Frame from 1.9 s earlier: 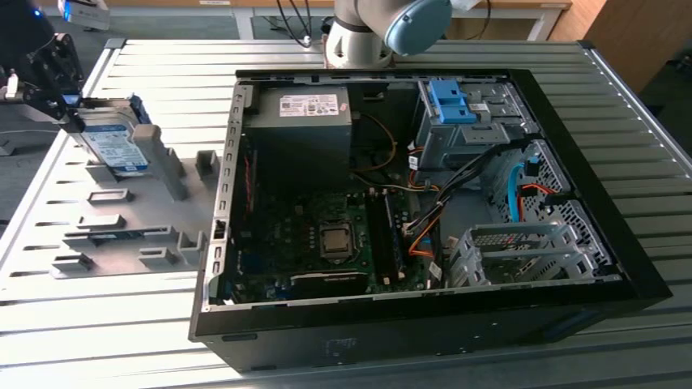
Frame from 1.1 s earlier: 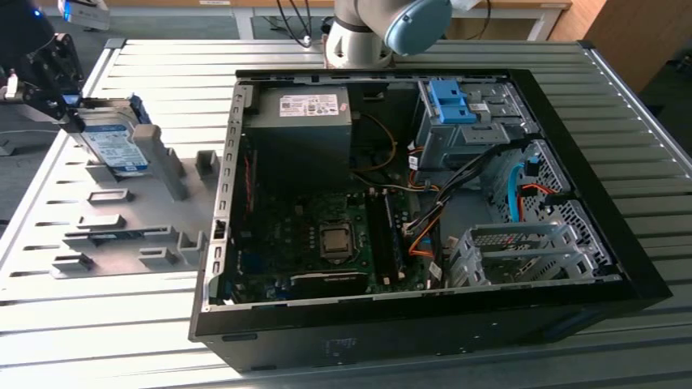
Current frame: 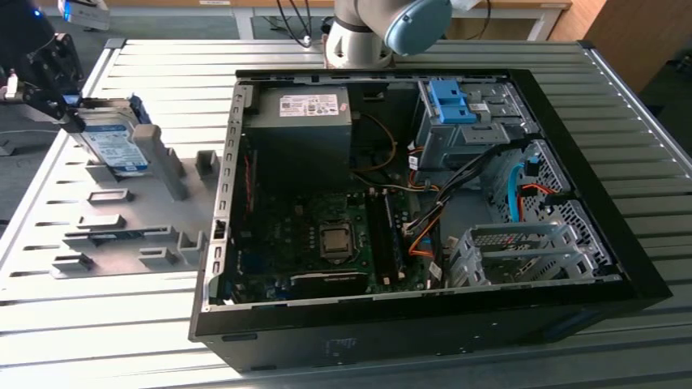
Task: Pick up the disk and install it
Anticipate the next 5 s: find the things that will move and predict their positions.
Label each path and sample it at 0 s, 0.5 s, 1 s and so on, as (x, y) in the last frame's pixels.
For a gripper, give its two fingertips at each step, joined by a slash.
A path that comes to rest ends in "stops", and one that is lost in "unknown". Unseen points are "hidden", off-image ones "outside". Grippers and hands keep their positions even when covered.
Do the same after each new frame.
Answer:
hard disk in blue caddy: (119, 137) (117, 135) (116, 133) (114, 130) (113, 128) (112, 126) (111, 125) (110, 123) stops
gripper: (88, 122)/(81, 138) (88, 124)/(82, 137) (88, 123)/(81, 137) (85, 119)/(78, 132) (81, 113)/(74, 127) (79, 111)/(72, 125) (78, 110)/(71, 124) (77, 109)/(70, 122) (76, 106)/(68, 120) stops

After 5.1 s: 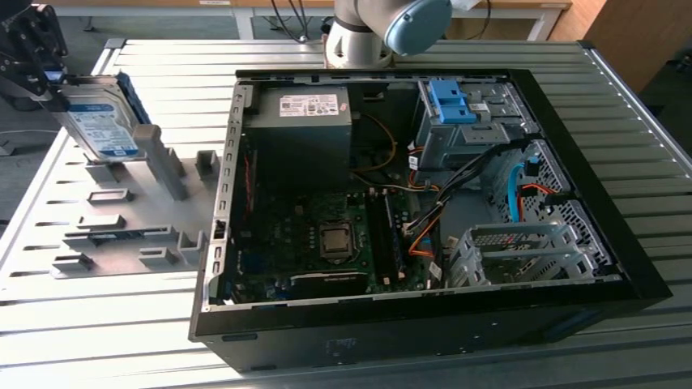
gripper: (74, 103)/(66, 117) (73, 102)/(65, 116) (72, 101)/(64, 114) (70, 99)/(63, 112) (69, 97)/(62, 111) (69, 97)/(62, 110) (69, 96)/(61, 110) (68, 95)/(60, 109) stops

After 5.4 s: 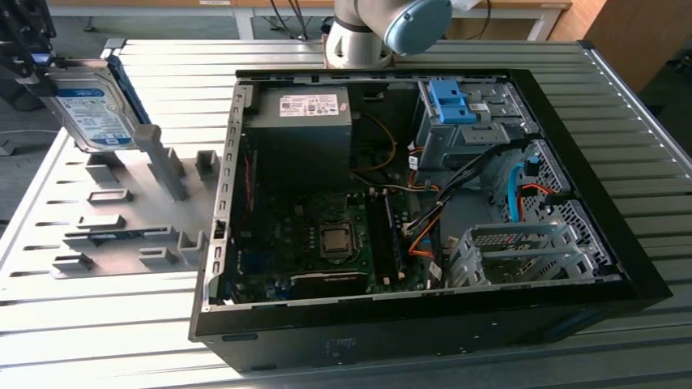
hard disk in blue caddy: (101, 106) (99, 103) (97, 100) (96, 98) (95, 96) (94, 95) (93, 93) (92, 92) (91, 90) stops
gripper: (63, 88)/(55, 102) (61, 85)/(52, 98) (59, 82)/(50, 96) (57, 80)/(49, 94) (56, 78)/(47, 92) (54, 75)/(45, 89) (53, 74)/(44, 87) (52, 72)/(43, 86) (51, 71)/(42, 84) stops

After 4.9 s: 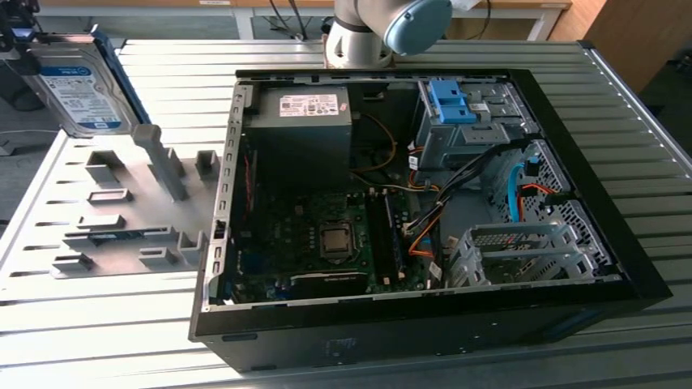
hard disk in blue caddy: (89, 86) (88, 85) (87, 83) (86, 82) (86, 80) (85, 80) (84, 79) (84, 77) stops
gripper: (48, 67)/(39, 81) (47, 65)/(37, 79) (45, 63)/(36, 77) (44, 61)/(35, 75) (43, 60)/(34, 73) (42, 59)/(33, 72) (42, 58)/(32, 72) (41, 57)/(31, 70) (40, 55)/(30, 69) stops

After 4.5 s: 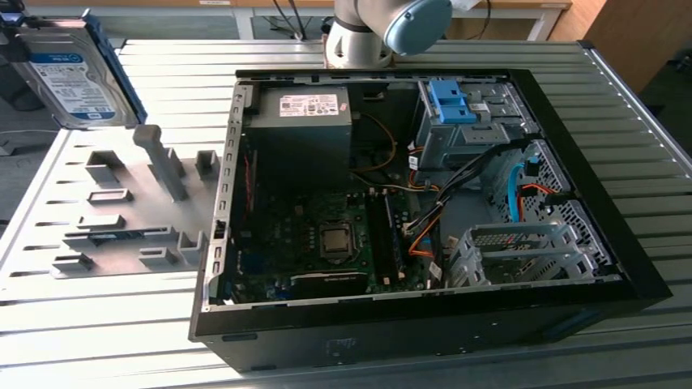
hard disk in blue caddy: (82, 75) (81, 73) (81, 72) (80, 71) (79, 69) (78, 68) (77, 66) (75, 64) (73, 61) stops
gripper: (39, 54)/(29, 67) (37, 52)/(28, 66) (36, 50)/(26, 64) (35, 49)/(25, 63) (35, 48)/(25, 62) (34, 47)/(24, 61) (32, 45)/(22, 58) (30, 42)/(20, 55) (28, 39)/(18, 52) (26, 36)/(16, 50) (24, 34)/(14, 47)

